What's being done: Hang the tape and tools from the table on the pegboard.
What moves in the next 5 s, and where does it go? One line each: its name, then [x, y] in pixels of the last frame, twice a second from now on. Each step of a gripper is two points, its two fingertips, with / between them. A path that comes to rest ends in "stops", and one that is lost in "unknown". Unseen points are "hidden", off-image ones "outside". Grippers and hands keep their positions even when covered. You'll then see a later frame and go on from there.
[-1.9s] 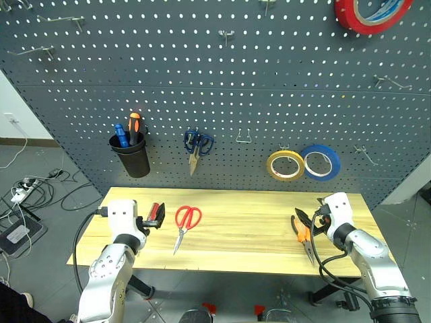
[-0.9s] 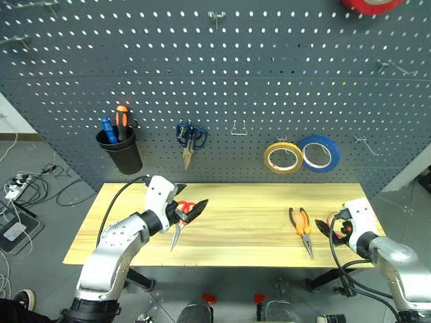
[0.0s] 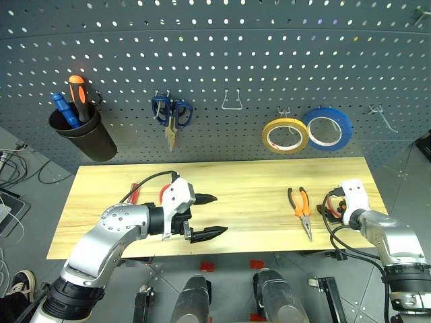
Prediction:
thin red tape roll: [342, 205] [343, 202] [361, 191] [383, 153] [383, 124] [380, 117] [377, 118] [375, 117] stops
orange-handled pliers: [301, 211] [301, 208] [300, 206] [297, 203] [296, 203] [296, 202] [297, 202] [297, 201] [296, 201] [294, 199] [274, 182]
red-handled screwdriver: [130, 209] [129, 206] [128, 206] [123, 208] [123, 209] [123, 208] stops
left gripper: [218, 199]/[228, 228] [223, 203]/[233, 235] [235, 191]/[246, 224] [244, 176]/[256, 209] [247, 170]/[260, 203] [245, 170]/[258, 203] [222, 200]/[229, 234] [207, 218]/[210, 253] [208, 216]/[211, 251] [210, 214]/[215, 249] [184, 198]/[196, 225]
right gripper: [317, 207]/[343, 203] [324, 203]/[343, 201] [341, 197]/[354, 195] [356, 159]/[366, 159] [360, 128]/[369, 128] [353, 127]/[365, 127] [315, 178]/[337, 177] [286, 203]/[316, 201] [286, 201]/[308, 200] [288, 201]/[300, 200] [269, 185]/[281, 183]

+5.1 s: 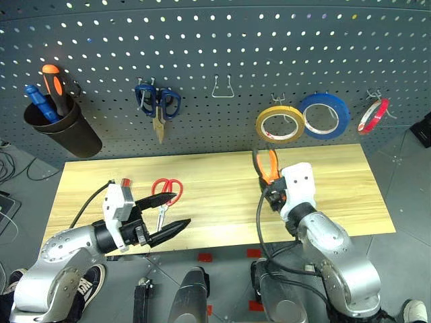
thin red tape roll: [373, 116] [372, 119] [370, 123] [371, 126] [371, 128] [371, 128] [371, 128] [372, 129] [374, 131] [376, 130] [377, 128]
orange-handled pliers: [269, 178] [246, 121] [231, 68] [221, 52] [221, 58] [230, 79] [233, 91] [234, 91] [237, 92] [238, 91] [238, 89]
red-handled screwdriver: [121, 206] [121, 207] [121, 209] [122, 209] [123, 209] [123, 209] [123, 209] [126, 208] [131, 205] stops
left gripper: [177, 194]/[191, 219] [170, 182]/[187, 205] [165, 169]/[185, 191] [164, 154]/[186, 176] [166, 150]/[187, 172] [167, 152]/[188, 173] [170, 153]/[191, 174] [150, 180]/[177, 193] [130, 215]/[163, 219] [141, 207]/[171, 210] [153, 203]/[179, 205]
right gripper: [264, 180]/[277, 179] [234, 121]/[257, 113] [217, 68]/[244, 59] [206, 52]/[233, 42] [209, 61]/[235, 51] [220, 86]/[244, 77] [216, 104]/[247, 91] [216, 154]/[242, 134] [212, 211]/[228, 182] [209, 222]/[223, 190] [209, 227]/[222, 194]

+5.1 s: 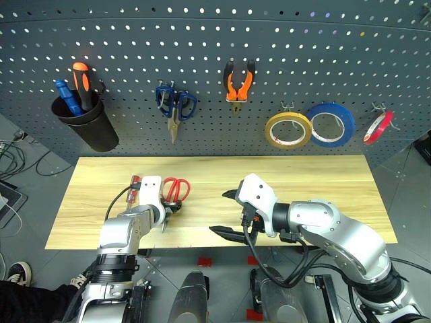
thin red tape roll: [378, 127] [376, 126] [383, 124] [382, 123] [381, 122] [381, 122] [381, 122] [382, 123] [385, 125] [387, 119] [391, 112]
orange-handled pliers: [238, 88] [235, 87] [238, 84] [236, 83] [236, 83] [235, 82] [237, 82] [237, 82] [240, 82] [237, 75] [234, 66]
red-handled scissors: [172, 201] [169, 201] [186, 194] [179, 172] [164, 147] [154, 126] [164, 125] [168, 121] [172, 115] [164, 112] [158, 106]
red-handled screwdriver: [130, 203] [129, 203] [128, 201] hidden hidden hidden hidden hidden [130, 199] [125, 198] [120, 195]
left gripper: [156, 202]/[181, 204] [161, 209]/[167, 210] [177, 201]/[182, 203] [170, 181]/[175, 183] [155, 158]/[161, 160] [146, 139]/[152, 141] [156, 138]/[162, 140] [145, 153]/[157, 155] [107, 197]/[137, 198] [99, 196]/[129, 195] [107, 189]/[129, 188]
right gripper: [209, 227]/[222, 194] [207, 219]/[221, 188] [219, 199]/[236, 166] [218, 193]/[236, 157] [217, 188]/[235, 151] [217, 183]/[234, 146] [216, 181]/[234, 144] [212, 190]/[228, 153] [201, 213]/[214, 177] [193, 212]/[209, 180] [189, 199]/[208, 170]

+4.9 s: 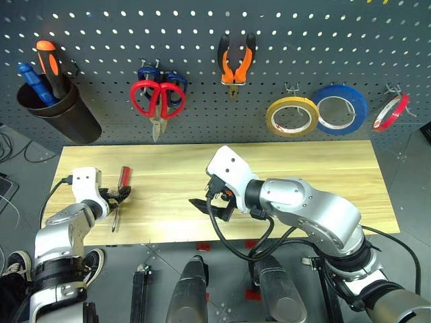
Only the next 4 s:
thin red tape roll: [391, 112] [391, 109] [389, 109] [384, 128] [377, 141] [372, 142] [364, 139] [363, 141] [360, 147]
orange-handled pliers: [235, 67] [232, 63] [229, 63] [243, 83] [247, 99] [244, 102] [237, 101] [238, 105] [239, 112]
red-handled scissors: [158, 106] [156, 102] [152, 104] [174, 113] [184, 123] [182, 125] [176, 127] [179, 129] [184, 135]
red-handled screwdriver: [121, 195] [120, 195] [98, 194] [93, 159] [4, 44] [51, 37] [77, 65] [103, 118] [119, 120]
left gripper: [104, 189]/[130, 188] [119, 188]/[127, 188] [98, 190]/[107, 189] [88, 143]/[105, 145] [3, 35]/[15, 33] [40, 22]/[58, 20] [69, 54]/[86, 54] [48, 80]/[89, 73] [125, 127]/[167, 126]
right gripper: [189, 200]/[207, 171] [191, 197]/[209, 168] [196, 188]/[213, 156] [197, 188]/[207, 145] [198, 182]/[206, 138] [197, 178]/[205, 135] [196, 178]/[206, 135] [202, 178]/[213, 137] [211, 168]/[226, 131]

